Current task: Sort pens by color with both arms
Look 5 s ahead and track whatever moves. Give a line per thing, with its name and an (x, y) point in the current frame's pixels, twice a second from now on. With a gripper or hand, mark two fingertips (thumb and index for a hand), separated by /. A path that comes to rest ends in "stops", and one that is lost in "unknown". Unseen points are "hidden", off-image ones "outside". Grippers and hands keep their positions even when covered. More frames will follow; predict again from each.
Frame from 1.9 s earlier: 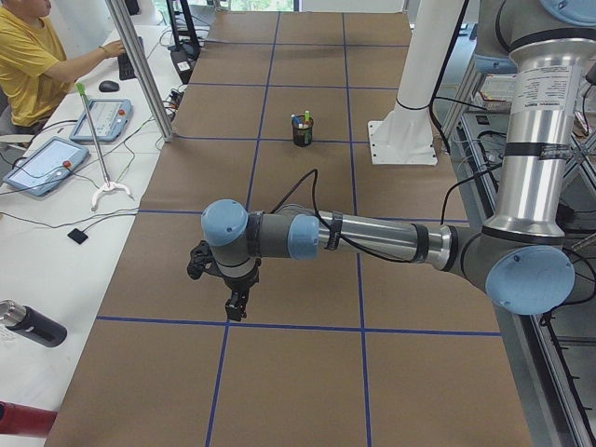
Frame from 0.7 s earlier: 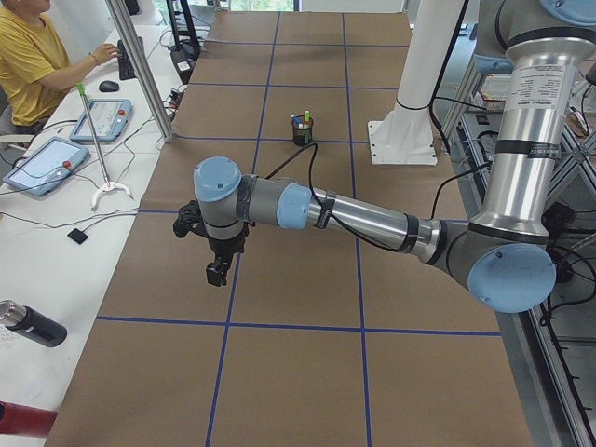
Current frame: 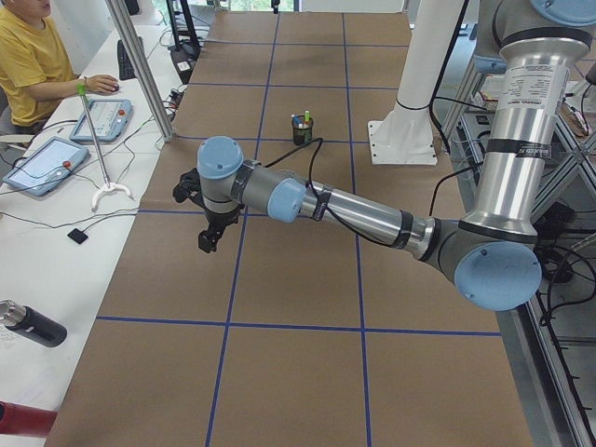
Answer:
hand on the left: (112, 82)/(119, 86) (90, 77)/(94, 75) (68, 73)/(70, 67) (51, 103)/(52, 103) (35, 133)/(33, 138) (24, 153)/(21, 162) (26, 151)/(23, 161) (28, 149)/(25, 159) stops
robot's left gripper: (213, 249)/(233, 223) (210, 226)/(228, 201) (213, 219)/(230, 195) stops
robot's right gripper: (276, 15)/(274, 10) (274, 33)/(274, 30) (273, 57)/(276, 54) (278, 80)/(281, 73) (284, 100)/(286, 90) (290, 115)/(291, 105) (293, 119)/(293, 111) (293, 119)/(293, 113) stops

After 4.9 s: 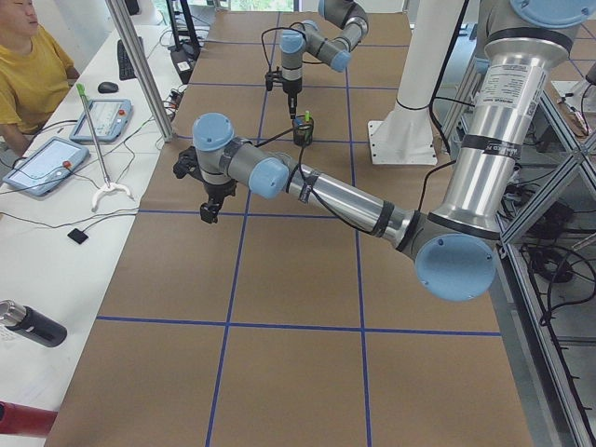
blue marker pen: (299, 128) (297, 117) (276, 108) (252, 99) (228, 90) (232, 98) (240, 109) (243, 114) stops
robot's left gripper: (214, 220)/(231, 196) (214, 220)/(231, 196) (214, 219)/(231, 195) (214, 218)/(231, 194) (214, 218)/(231, 194) (215, 217)/(232, 194) (216, 217)/(233, 193) (216, 216)/(233, 192) (220, 201)/(234, 177) (244, 163)/(251, 140) (278, 131)/(279, 110)
robot's right gripper: (293, 119)/(293, 116) (292, 111)/(292, 109) (273, 82)/(273, 80) (250, 69)/(251, 67) (229, 78)/(230, 75) (221, 81)/(223, 79) (228, 93)/(231, 88) (229, 97)/(235, 88) (231, 101)/(237, 92) (248, 92)/(253, 81) (266, 74)/(269, 63)

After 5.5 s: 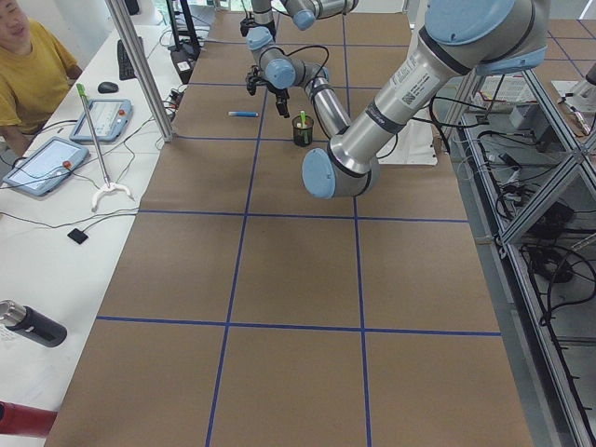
white marker with red cap: (303, 130) (303, 130) (303, 130) (303, 130) (303, 130) (302, 131) (301, 132) (304, 120) (307, 107) (292, 102) (268, 100)
robot's left gripper: (287, 118)/(288, 101) (287, 117)/(288, 103) (294, 119)/(295, 107) (302, 123)/(303, 114) (305, 127)/(307, 118) (306, 129)/(308, 122) (309, 128)/(309, 124) (311, 122)/(312, 119) (319, 105)/(319, 101) (313, 90)/(314, 87) (285, 92)/(285, 88)

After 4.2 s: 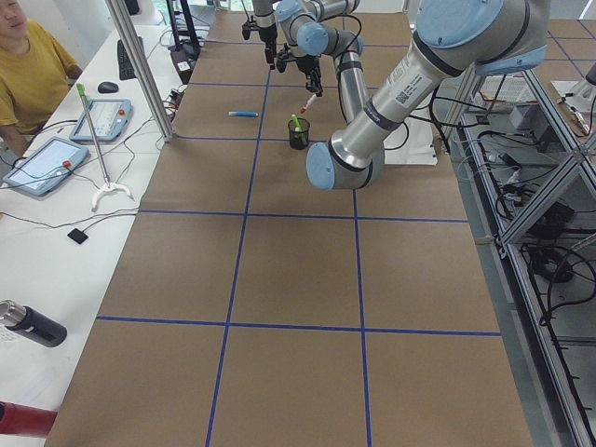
white marker with red cap: (308, 103) (284, 101) (260, 99) (246, 103) (234, 109) (227, 114) (235, 118) stops
robot's left gripper: (320, 98)/(320, 95) (305, 89)/(305, 86) (276, 95)/(276, 91) (249, 108)/(249, 105) (237, 113)/(237, 109) (241, 116)/(241, 112) (245, 116)/(245, 112) (245, 118)/(247, 109) (247, 114)/(251, 99) (257, 106)/(262, 91) (260, 114)/(269, 98)
robot's right gripper: (274, 70)/(276, 59) (273, 69)/(275, 58) (272, 63)/(272, 53) (271, 59)/(271, 49) (271, 59)/(271, 49) (271, 60)/(271, 49) (271, 60)/(271, 49) (271, 60)/(271, 49) (271, 60)/(271, 49) (270, 62)/(271, 52) (276, 79)/(279, 71)

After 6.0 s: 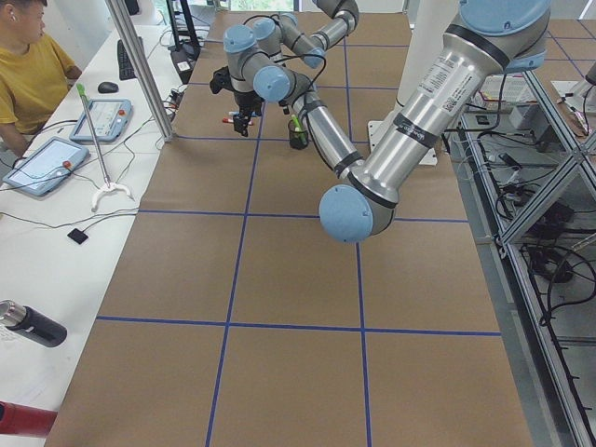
green highlighter pen: (299, 129) (299, 129) (299, 129) (299, 129) (296, 123) (288, 109) (280, 95) (263, 99) (246, 105) (230, 111) (226, 116)
robot's right gripper: (288, 114)/(290, 105) (290, 120)/(290, 112) (293, 121)/(293, 116) (294, 119)/(294, 117) (294, 117)/(294, 115) (289, 94)/(290, 92) (277, 77)/(278, 75) (258, 73)/(259, 71) (241, 90)/(243, 88) (237, 102)/(239, 100) (232, 111)/(235, 109)

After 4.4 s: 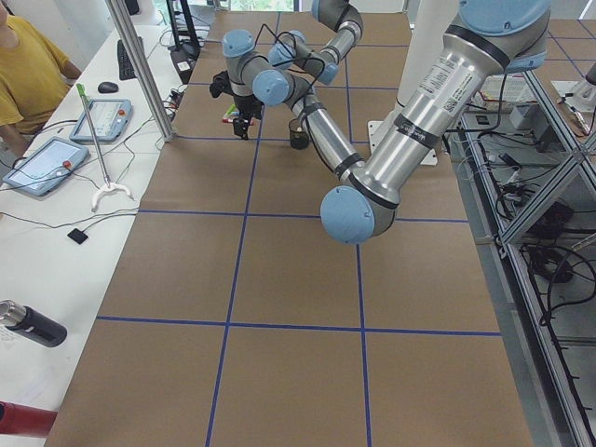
green highlighter pen: (230, 111) (227, 115) (235, 130) stops
robot's left gripper: (245, 139)/(258, 120) (245, 143)/(258, 124) (245, 143)/(258, 124) (245, 143)/(258, 124) (248, 137)/(259, 117) (264, 125)/(273, 106) (276, 123)/(283, 105) (287, 127)/(293, 113) (296, 133)/(301, 121) (299, 135)/(304, 125) (299, 135)/(303, 127)
robot's right gripper: (237, 102)/(239, 99) (233, 110)/(235, 108) (231, 115)/(235, 110) (226, 117)/(236, 107) (227, 110)/(238, 99) (246, 88)/(252, 76) (269, 68)/(271, 56) (274, 63)/(275, 51) (278, 62)/(278, 51) stops

